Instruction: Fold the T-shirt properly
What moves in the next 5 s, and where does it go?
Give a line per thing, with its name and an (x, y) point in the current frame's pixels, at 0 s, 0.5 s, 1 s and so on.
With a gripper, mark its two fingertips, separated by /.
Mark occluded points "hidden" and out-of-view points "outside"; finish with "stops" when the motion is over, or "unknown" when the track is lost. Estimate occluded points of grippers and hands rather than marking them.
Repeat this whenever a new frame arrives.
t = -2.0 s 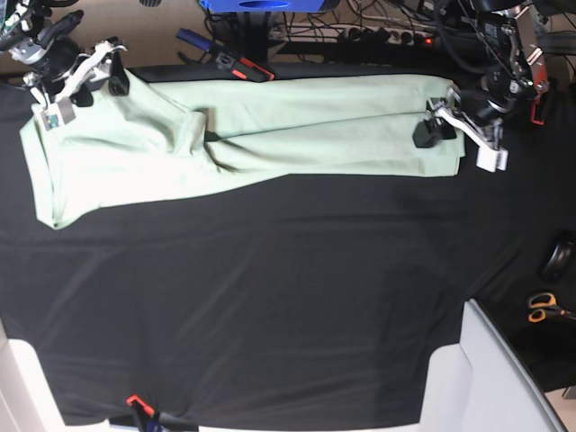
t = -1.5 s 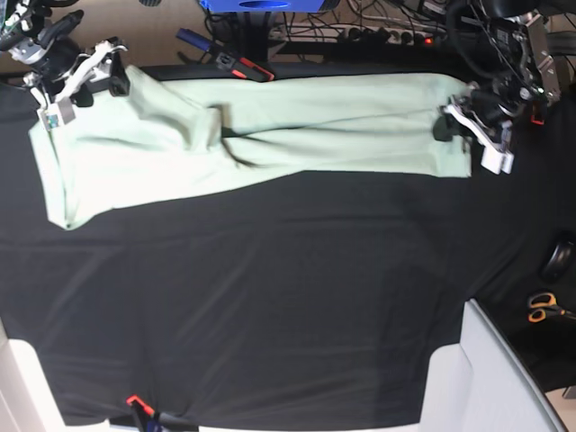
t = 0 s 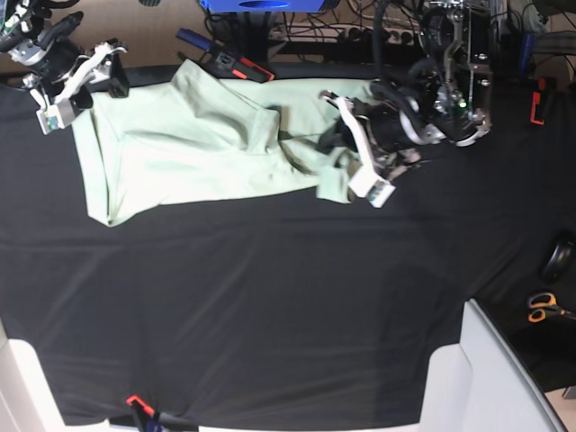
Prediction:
robot's left gripper: (323, 142)/(320, 139) (285, 133)/(282, 131) (285, 151)/(282, 150) (258, 153)/(237, 141) (237, 172)/(213, 153) (400, 173)/(400, 173) (544, 111)/(544, 111) (531, 109)/(531, 109) stops
robot's right gripper: (126, 91)/(95, 100) (126, 91)/(96, 99) (126, 91)/(96, 99) (126, 91)/(95, 100) (126, 94)/(95, 102) (133, 123)/(116, 131) (262, 140)/(262, 140) (283, 161)/(283, 161) (282, 125)/(282, 125) (245, 104)/(245, 104) (239, 163)/(239, 163)

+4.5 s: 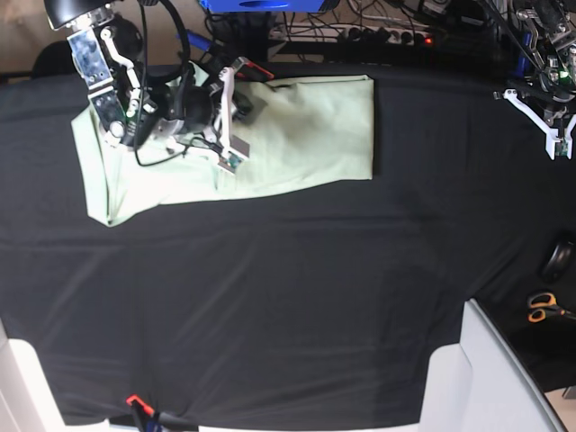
light green T-shirt: (221, 139) (221, 139) (221, 139) (221, 139) (222, 139) (223, 139) (226, 138) (230, 137) (214, 138) (130, 148) (120, 153)
robot's left gripper: (532, 110)/(531, 110) (532, 108)/(532, 108) (531, 109)/(531, 109) (527, 107)/(526, 107) (524, 104)/(524, 104) (519, 98)/(519, 98) stops
robot's right gripper: (246, 105)/(246, 105) (238, 163)/(238, 164) (218, 187)/(218, 188) (80, 176)/(41, 186) (76, 159)/(43, 154) (127, 132)/(89, 136) (155, 149)/(117, 157) (147, 151)/(129, 154) (117, 149)/(116, 149) (34, 162)/(32, 162) (31, 179)/(29, 179)

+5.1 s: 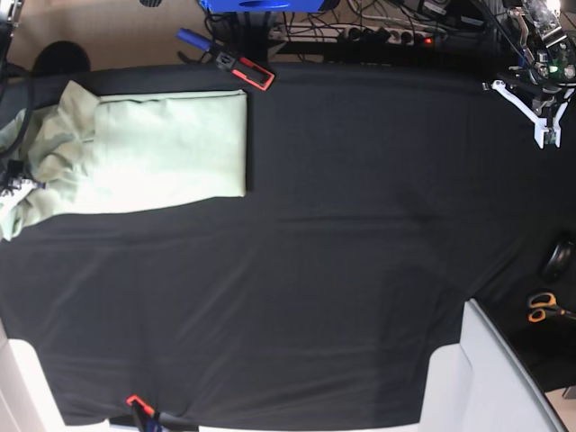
light green T-shirt: (121, 153) (132, 152) (147, 151) (153, 150) (160, 149) (167, 149) (171, 149) (170, 150) (176, 149) (181, 147) (182, 146)
robot's right gripper: (30, 184)/(28, 183) (61, 185)/(59, 184) (96, 158)/(94, 157) (138, 149)/(135, 148) (151, 151)/(148, 151) (171, 146)/(168, 146) (186, 149)/(184, 149) (179, 160)/(176, 160) (203, 154)/(200, 154) (263, 161)/(210, 166) (242, 192)/(203, 193)

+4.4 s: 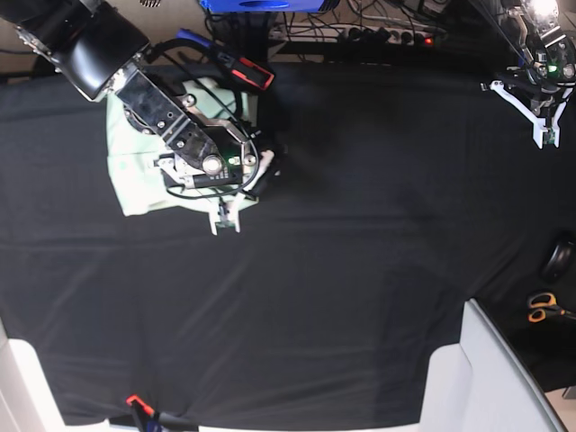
light green T-shirt: (181, 147) (182, 146) (183, 145) (184, 145) (184, 145) (184, 145) (183, 145) (181, 145) (181, 145) (187, 148) (220, 167)
robot's left gripper: (516, 98)/(516, 98) (516, 97)/(516, 97) (501, 102)/(501, 102) (468, 117)/(468, 117) (401, 151)/(359, 150) (312, 144)/(274, 141) (269, 140)/(234, 142) (247, 144)/(210, 138) (231, 143)/(194, 133) (222, 120)/(219, 119) (268, 168)/(265, 167)
robot's right gripper: (245, 153)/(195, 158) (273, 165)/(220, 170) (87, 190)/(86, 190) (101, 172)/(101, 172) (99, 165)/(99, 165) (97, 158)/(97, 158) (97, 154)/(96, 154) stops

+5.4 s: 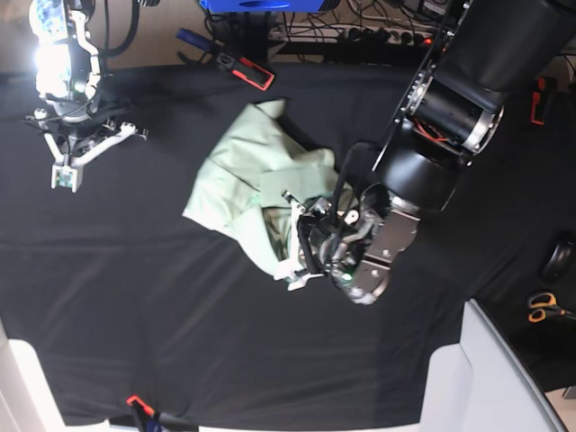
light green T-shirt: (266, 189) (260, 205) (249, 211) (240, 208) (244, 211) (248, 216) stops
robot's left gripper: (317, 206)/(314, 203) (294, 240)/(292, 236) (262, 255)/(261, 251) (256, 247)/(255, 242) (268, 246)/(268, 241) (273, 319)/(256, 266) (300, 252)/(300, 252) (354, 182)/(354, 182) (474, 131)/(474, 131) (472, 125)/(472, 124) (489, 118)/(489, 118)
robot's right gripper: (96, 151)/(96, 151) (96, 151)/(96, 151) (96, 153)/(96, 153) (95, 156)/(95, 156) (95, 155)/(95, 155) (96, 154)/(96, 154) (97, 153)/(97, 153) (127, 154)/(127, 154) (161, 159)/(161, 159) (167, 168)/(166, 168) (219, 172)/(218, 172)

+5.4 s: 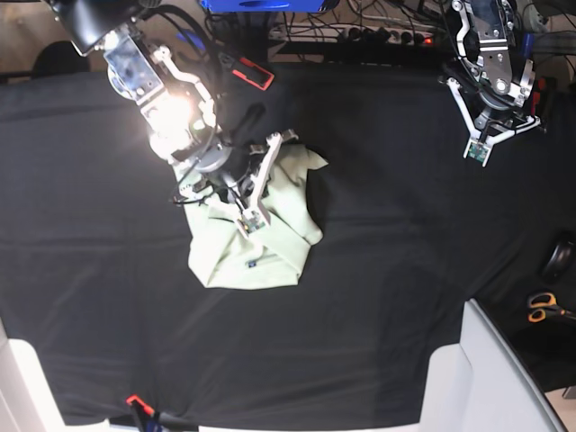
robot's left gripper: (488, 118)/(488, 118) (489, 120)/(489, 120) (489, 120)/(489, 119) (489, 119)/(489, 119) (490, 118)/(490, 118) (490, 119)/(490, 119) (489, 119)/(489, 119) (474, 128)/(474, 128) (466, 135)/(466, 135) (464, 135)/(464, 135) (445, 127)/(445, 127)
robot's right gripper: (262, 190)/(262, 190) (276, 168)/(275, 168) (294, 153)/(294, 153) (285, 189)/(285, 189) (298, 189)/(297, 189) (295, 205)/(295, 205) (296, 223)/(296, 224) (212, 239)/(212, 240) (167, 218)/(167, 218) (173, 211)/(173, 211) (201, 185)/(200, 185)

